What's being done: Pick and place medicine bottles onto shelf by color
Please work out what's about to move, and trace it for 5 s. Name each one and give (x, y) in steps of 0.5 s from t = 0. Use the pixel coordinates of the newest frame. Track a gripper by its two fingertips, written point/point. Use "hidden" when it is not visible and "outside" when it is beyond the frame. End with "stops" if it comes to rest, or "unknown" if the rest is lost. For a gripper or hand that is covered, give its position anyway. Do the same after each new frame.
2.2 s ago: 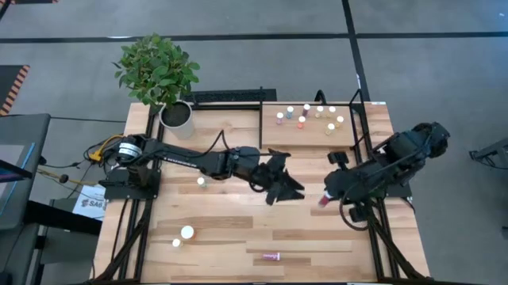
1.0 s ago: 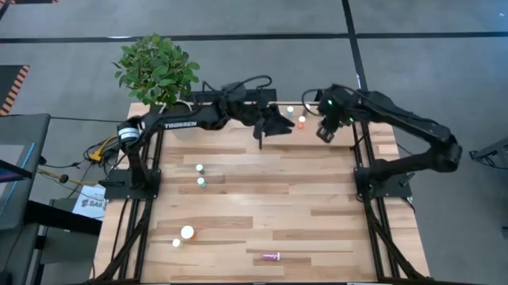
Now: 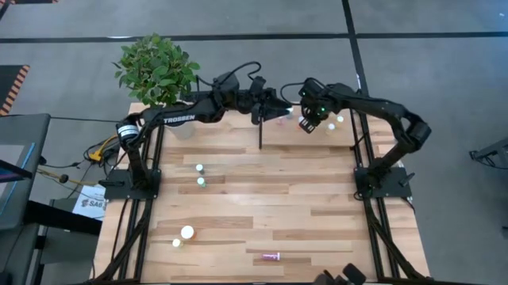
robot's left gripper: (291, 106)/(289, 111) (291, 106)/(289, 111) (291, 106)/(289, 111) (291, 108)/(289, 112) (297, 138)/(294, 142) (299, 181)/(302, 186) (263, 222)/(272, 226) (220, 229)/(233, 234) (190, 212)/(202, 220) (203, 188)/(211, 199) (198, 183)/(206, 193)
robot's right gripper: (312, 121)/(316, 117) (308, 121)/(312, 117) (308, 123)/(313, 117) (310, 117)/(318, 109) (311, 124)/(318, 116) (328, 152)/(333, 142) (333, 161)/(336, 151) (333, 156)/(337, 145) (328, 152)/(333, 142) (324, 150)/(329, 142) (322, 147)/(326, 140)

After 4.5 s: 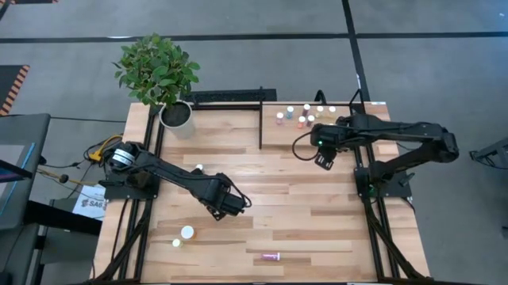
robot's left gripper: (203, 188)/(211, 199) (198, 183)/(206, 193) (202, 192)/(211, 199) (192, 188)/(201, 195) (190, 185)/(199, 193) (194, 182)/(205, 186) (199, 177)/(209, 180) (202, 179)/(207, 180) (221, 173)/(225, 174) (258, 171)/(262, 173) (266, 164)/(270, 167)

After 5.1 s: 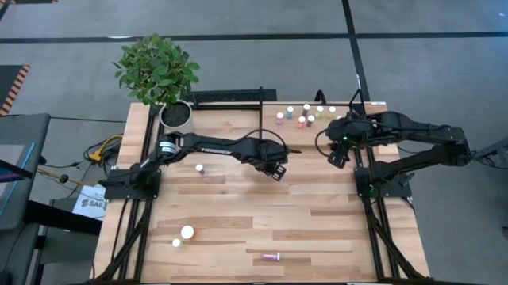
robot's left gripper: (265, 163)/(269, 166) (262, 156)/(266, 158) (263, 159)/(267, 162) (259, 157)/(268, 163) (235, 160)/(242, 171) (192, 171)/(202, 179) (194, 170)/(205, 172) (196, 166)/(206, 169) (202, 166)/(206, 167) (237, 159)/(241, 160) (260, 172)/(264, 173)
robot's right gripper: (328, 145)/(331, 138) (323, 140)/(327, 133) (325, 137)/(328, 130) (325, 137)/(328, 130) (325, 137)/(328, 130) (322, 136)/(325, 128) (315, 135)/(318, 127) (313, 136)/(316, 129) (316, 134)/(319, 127) (322, 135)/(324, 128) (325, 131)/(328, 123)

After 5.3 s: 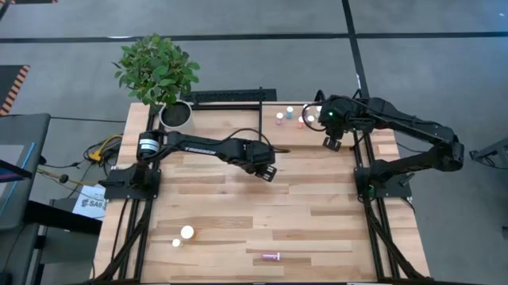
robot's left gripper: (256, 169)/(260, 171) (252, 168)/(256, 170) (251, 160)/(255, 163) (250, 160)/(256, 163) (249, 164)/(258, 169) (244, 165)/(255, 169) (227, 196)/(238, 201) (202, 224)/(215, 229) (177, 244)/(190, 250) (171, 247)/(184, 252) (169, 237)/(180, 243)

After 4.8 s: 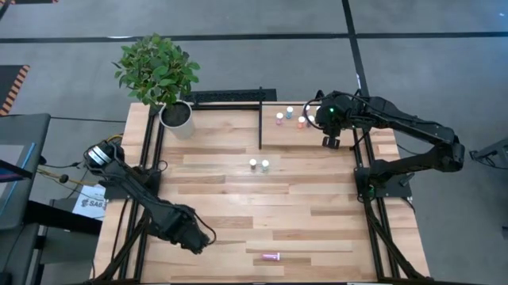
robot's left gripper: (172, 239)/(185, 243) (171, 233)/(181, 241) (169, 237)/(179, 244) (161, 233)/(166, 244) (158, 229)/(163, 241) (159, 235)/(161, 239) (187, 224)/(190, 225) (230, 159)/(233, 160) (269, 128)/(272, 131) (283, 123)/(286, 126) (289, 126)/(292, 129)
robot's right gripper: (321, 127)/(323, 120) (320, 127)/(323, 120) (320, 127)/(323, 120) (318, 126)/(321, 119) (318, 126)/(322, 119) (318, 126)/(322, 119) (315, 124)/(318, 117) (287, 133)/(286, 126) (281, 128)/(280, 121) (285, 129)/(283, 119) (284, 133)/(282, 121)

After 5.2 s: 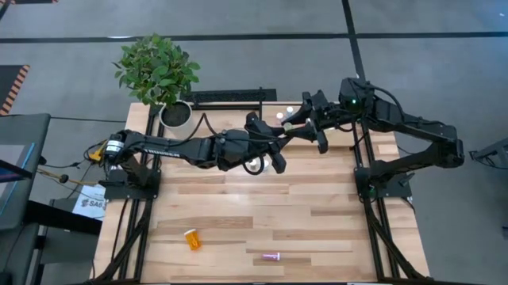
pale green bottle with white cap: (286, 128) (287, 126) (302, 98) (328, 65) (325, 58) (305, 67) (288, 74) (286, 76) (286, 78) stops
robot's left gripper: (290, 128)/(293, 132) (291, 125)/(294, 129) (289, 112)/(297, 121) (286, 104)/(296, 120) (277, 93)/(290, 106) (276, 85)/(289, 97) (277, 90)/(288, 96) (279, 81)/(288, 88) (282, 85)/(290, 90) (284, 87)/(291, 91) (282, 82)/(291, 90)
robot's right gripper: (284, 134)/(281, 124) (284, 129)/(283, 123) (298, 102)/(297, 96) (326, 53)/(324, 52) (329, 42)/(321, 41) (296, 60)/(287, 59) (291, 58)/(283, 58) (289, 61)/(281, 62) (289, 62)/(281, 63) (289, 62)/(281, 63) (290, 67)/(283, 66)

